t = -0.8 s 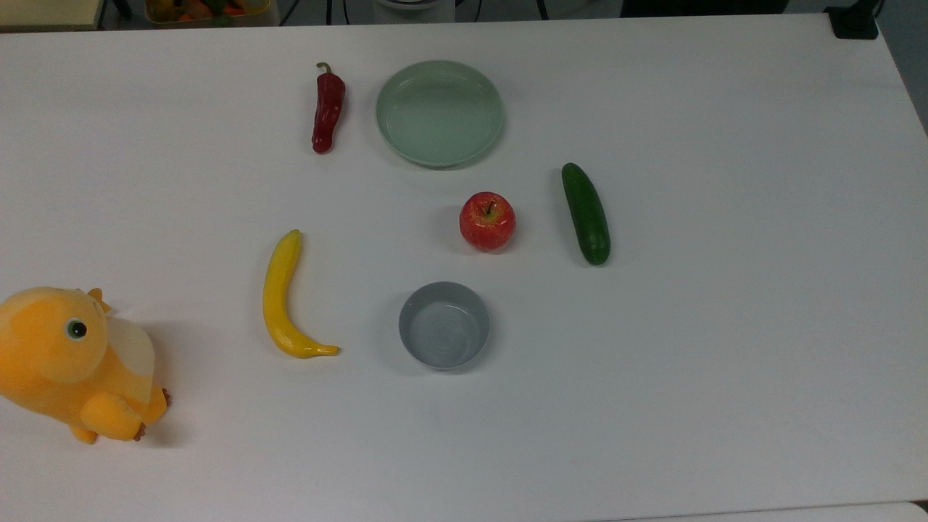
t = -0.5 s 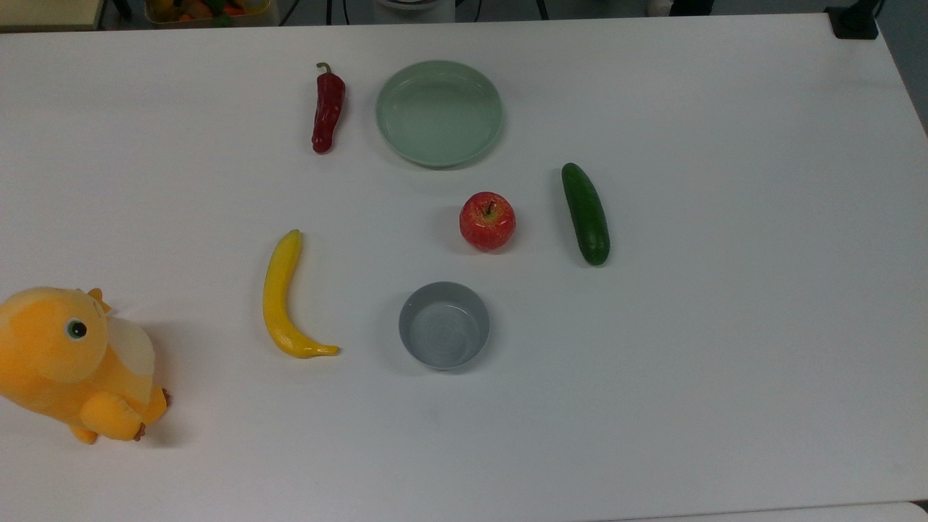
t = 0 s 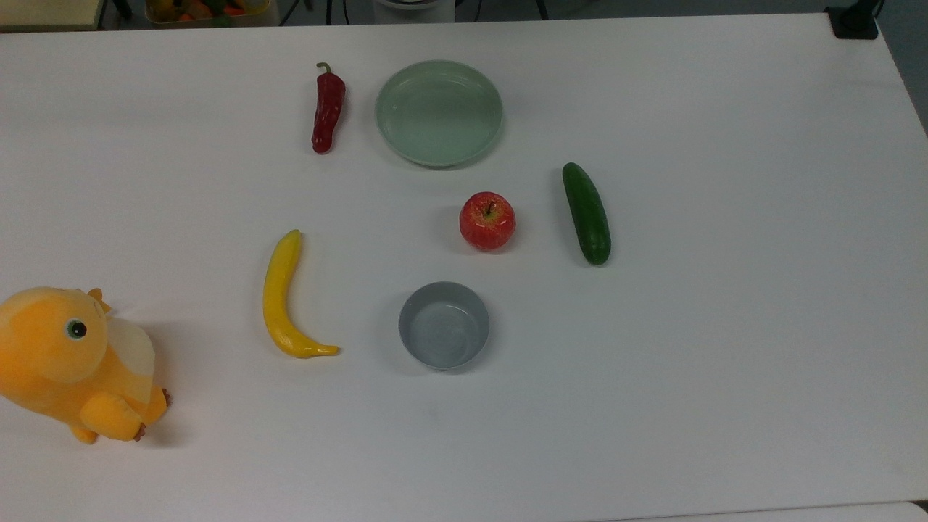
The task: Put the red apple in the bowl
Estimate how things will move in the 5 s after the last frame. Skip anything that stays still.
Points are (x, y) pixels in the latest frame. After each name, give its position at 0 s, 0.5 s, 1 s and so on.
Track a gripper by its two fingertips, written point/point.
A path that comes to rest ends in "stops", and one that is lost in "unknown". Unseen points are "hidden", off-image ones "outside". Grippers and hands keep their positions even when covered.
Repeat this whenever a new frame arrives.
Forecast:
red apple: (487, 220) (487, 220) (487, 220) (487, 220) (481, 220) (484, 219) (486, 219) (479, 219) (459, 214) (453, 217) (451, 265)
gripper: (313, 7)/outside (380, 96)/(457, 89) (430, 165)/(501, 160) (449, 198)/(514, 199) (448, 218)/(510, 220) (455, 218)/(516, 219) (460, 220)/(511, 220) (458, 220)/(508, 221) (433, 214)/(487, 219) (420, 214)/(483, 217) (420, 269)/(483, 269)

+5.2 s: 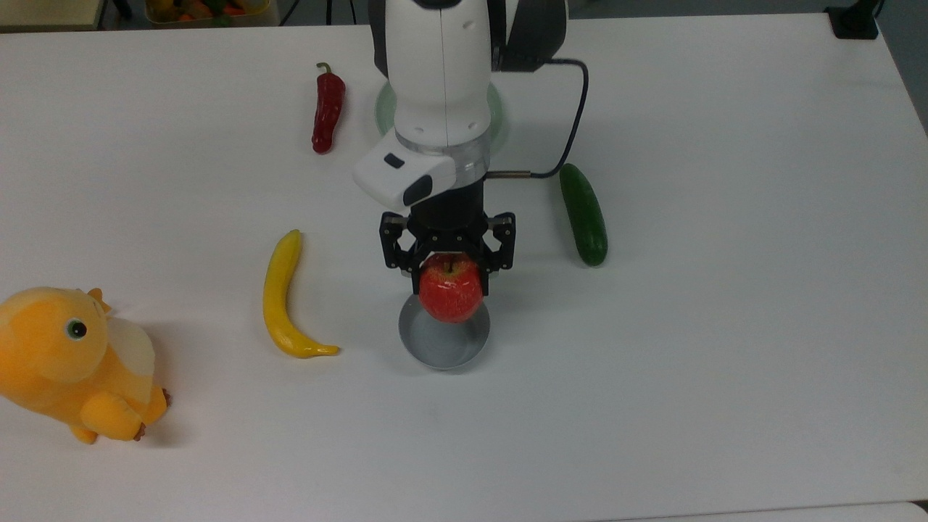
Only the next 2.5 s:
red apple: (451, 287) (451, 314) (448, 323) (445, 333) stops
gripper: (420, 288)/(481, 289) (423, 315)/(479, 316) (422, 323)/(476, 324) (412, 321)/(479, 321) (411, 321)/(481, 321) (373, 205)/(456, 209)

